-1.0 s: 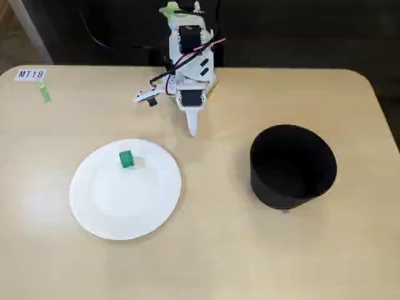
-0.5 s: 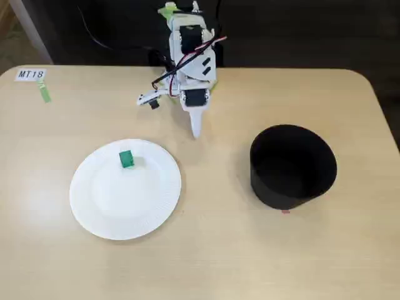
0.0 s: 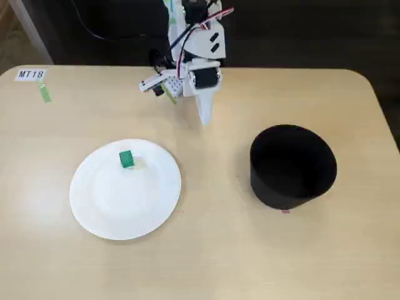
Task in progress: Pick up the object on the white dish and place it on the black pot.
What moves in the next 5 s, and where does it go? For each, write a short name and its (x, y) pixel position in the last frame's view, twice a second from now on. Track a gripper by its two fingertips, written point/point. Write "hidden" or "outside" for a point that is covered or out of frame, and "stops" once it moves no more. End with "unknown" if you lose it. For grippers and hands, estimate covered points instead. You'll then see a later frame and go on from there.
small green cube: (126, 159) (126, 159) (126, 159) (126, 159) (126, 159) (126, 159) (126, 159) (126, 159) (126, 159) (127, 154) (115, 155)
gripper: (206, 123)/(206, 123) (182, 131)/(182, 131) (148, 138)/(148, 138) (126, 134)/(126, 134) (120, 140)/(120, 141) (126, 142)/(126, 143) (127, 139)/(125, 163) (129, 145)/(129, 169) (131, 148)/(131, 171) (129, 150)/(128, 159) (119, 153)/(117, 160)

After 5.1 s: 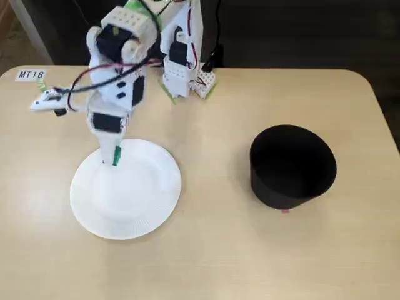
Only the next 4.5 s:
small green cube: (112, 156) (208, 121) (258, 130) (290, 144) (295, 164) (300, 184) (301, 188) stops
gripper: (113, 154)/(110, 160) (214, 130)/(216, 128) (293, 131)/(300, 130) (283, 146)/(290, 146) (278, 146)/(305, 148) (231, 134)/(231, 134) (182, 114)/(182, 114) (190, 124)/(190, 124) (196, 134)/(196, 134) (195, 137)/(195, 137)

